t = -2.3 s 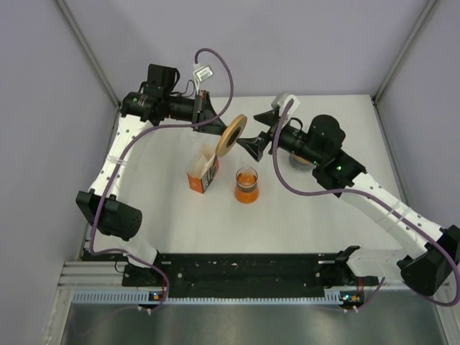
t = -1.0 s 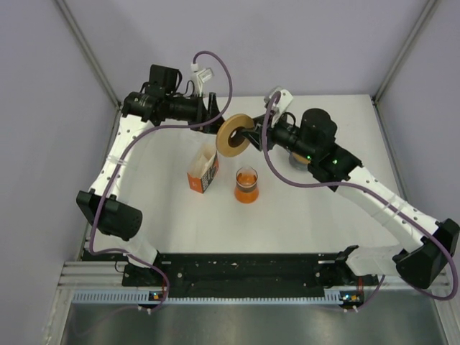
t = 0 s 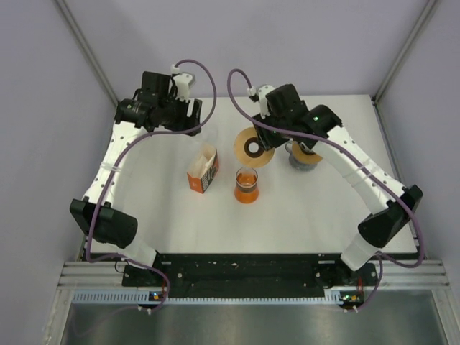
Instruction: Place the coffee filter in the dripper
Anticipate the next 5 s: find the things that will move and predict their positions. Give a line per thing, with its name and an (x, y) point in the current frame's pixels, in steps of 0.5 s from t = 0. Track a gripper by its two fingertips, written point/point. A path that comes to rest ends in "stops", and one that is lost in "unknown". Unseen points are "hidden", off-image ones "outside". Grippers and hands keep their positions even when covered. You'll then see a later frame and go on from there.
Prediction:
wooden ring holder: (254, 147) (247, 164) (244, 170) (246, 174) stops
clear glass dripper: (203, 134) (203, 134) (203, 134) (203, 134) (203, 134) (201, 133) (198, 131) (193, 128) (193, 118) (221, 123) (240, 143)
robot's left gripper: (180, 123)/(200, 129) (168, 125)/(189, 130) (164, 125)/(185, 130) (164, 125)/(185, 130) (165, 125)/(186, 130) (168, 118)/(186, 119) (174, 124)/(190, 122) (186, 121)/(186, 121) (176, 106)/(176, 106) (213, 123)/(213, 123) (233, 140)/(233, 140)
robot's right gripper: (262, 143)/(270, 138) (249, 158)/(257, 153) (252, 168)/(259, 163) (252, 171)/(259, 166) (247, 172)/(261, 162) (246, 159)/(265, 145) (252, 165)/(272, 151) (254, 164)/(274, 150) (254, 158)/(275, 144) (259, 129)/(281, 122) (252, 138)/(266, 136)

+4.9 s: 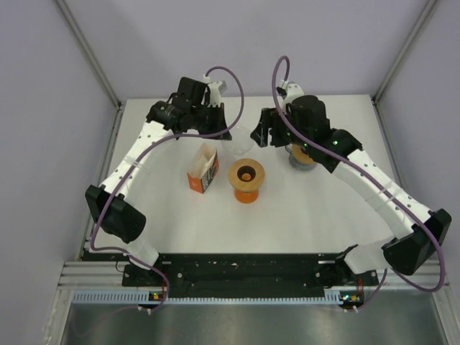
clear glass dripper: (238, 141) (245, 151) (246, 158) (246, 163) stops
robot's left gripper: (230, 138)/(230, 138) (237, 147)/(237, 147) (240, 156)/(240, 156) (238, 158)/(238, 158) (238, 160)/(238, 160) (239, 163)/(239, 163) (240, 160)/(241, 160) (232, 156)/(241, 159) (223, 140)/(231, 143) (200, 150)/(202, 151) (203, 158)/(206, 159)
robot's right gripper: (252, 134)/(269, 131) (253, 142)/(258, 142) (255, 153)/(256, 153) (255, 156)/(255, 156) (254, 159)/(255, 158) (253, 160)/(254, 160) (254, 157)/(255, 157) (250, 163)/(255, 161) (247, 156)/(259, 151) (253, 151)/(267, 145) (255, 153)/(269, 148)

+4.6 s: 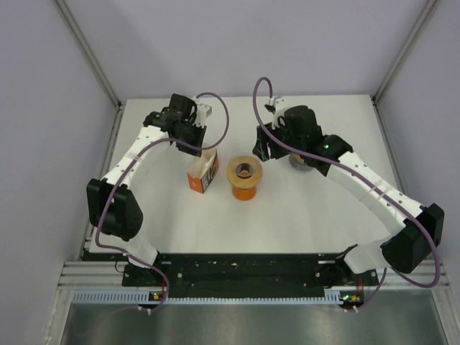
white paper coffee filter: (203, 162) (203, 162) (203, 162) (203, 162) (203, 162) (203, 162) (202, 161) (199, 156) (194, 148) (188, 138) (187, 135)
robot's left gripper: (198, 154)/(201, 155) (203, 158)/(206, 159) (201, 158)/(204, 159) (200, 155)/(206, 158) (199, 156)/(204, 159) (205, 159)/(205, 159) (203, 152)/(203, 152) (200, 146)/(200, 146) (189, 133)/(189, 133) (191, 127)/(191, 127) (194, 126)/(194, 126)
robot's right gripper: (254, 151)/(268, 145) (256, 153)/(270, 147) (256, 153)/(270, 147) (255, 154)/(269, 147) (254, 155)/(268, 148) (255, 157)/(268, 150) (254, 157)/(268, 150) (255, 157)/(268, 151) (251, 155)/(265, 148) (196, 149)/(211, 136) (200, 148)/(210, 138)

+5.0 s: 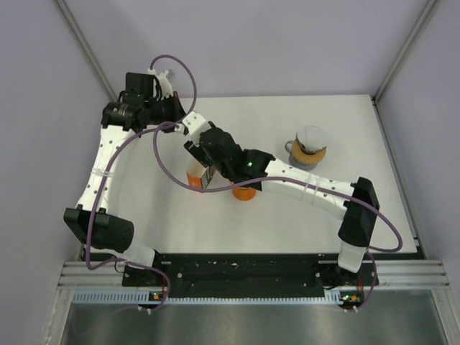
white paper coffee filter: (187, 135) (189, 134) (205, 131) (232, 129) (246, 155) (244, 156) (242, 159) (243, 159) (244, 160) stops
robot's left gripper: (194, 126)/(194, 126) (194, 125)/(194, 125) (186, 125)/(200, 123) (187, 115)/(202, 117) (209, 129)/(222, 134) (219, 142)/(232, 146) (225, 148)/(232, 150) (228, 148)/(232, 149) (228, 146)/(230, 147) (232, 158)/(234, 159) (231, 160)/(233, 161)
robot's right gripper: (200, 148)/(210, 138) (210, 142)/(210, 141) (225, 130)/(225, 130) (246, 131)/(246, 131) (258, 159)/(258, 159) (250, 158)/(251, 158) (249, 160)/(249, 160) (253, 161)/(254, 161) (250, 162)/(260, 157) (249, 144)/(253, 142) (248, 157)/(248, 156)

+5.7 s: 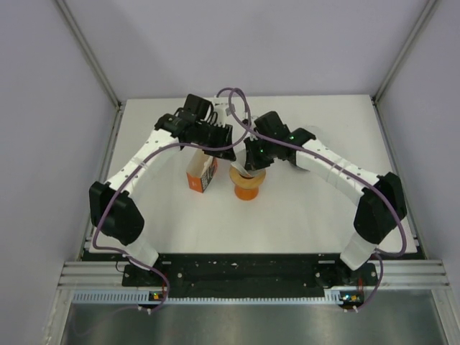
robot's right gripper: (246, 169)/(246, 169) (242, 168)/(242, 168) (241, 168)/(241, 168) (242, 169)/(242, 168) (240, 168)/(241, 168) (241, 169)/(241, 169) (239, 168)/(239, 168) (236, 156)/(242, 151) (230, 184)/(239, 164) (226, 183)/(233, 163) (228, 174)/(231, 163)

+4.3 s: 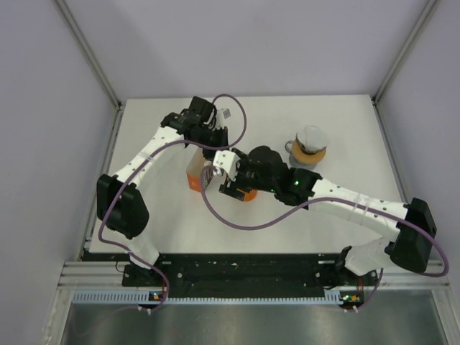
robot's left gripper: (232, 164)/(233, 164) (232, 164)/(232, 164) (232, 163)/(232, 163) (230, 161)/(230, 161) (230, 161)/(231, 161) (230, 161)/(231, 161) (231, 161)/(231, 161) (232, 158)/(232, 158) (232, 161)/(234, 161) (228, 160)/(238, 160) (223, 151)/(239, 152)
robot's right gripper: (223, 187)/(230, 165) (225, 175)/(229, 162) (233, 177)/(236, 166) (233, 171)/(234, 170) (233, 173)/(234, 169) (234, 173)/(235, 169) (235, 171)/(235, 170) (231, 186)/(237, 166) (241, 174)/(253, 153) (250, 162)/(266, 142) (258, 150)/(280, 133)

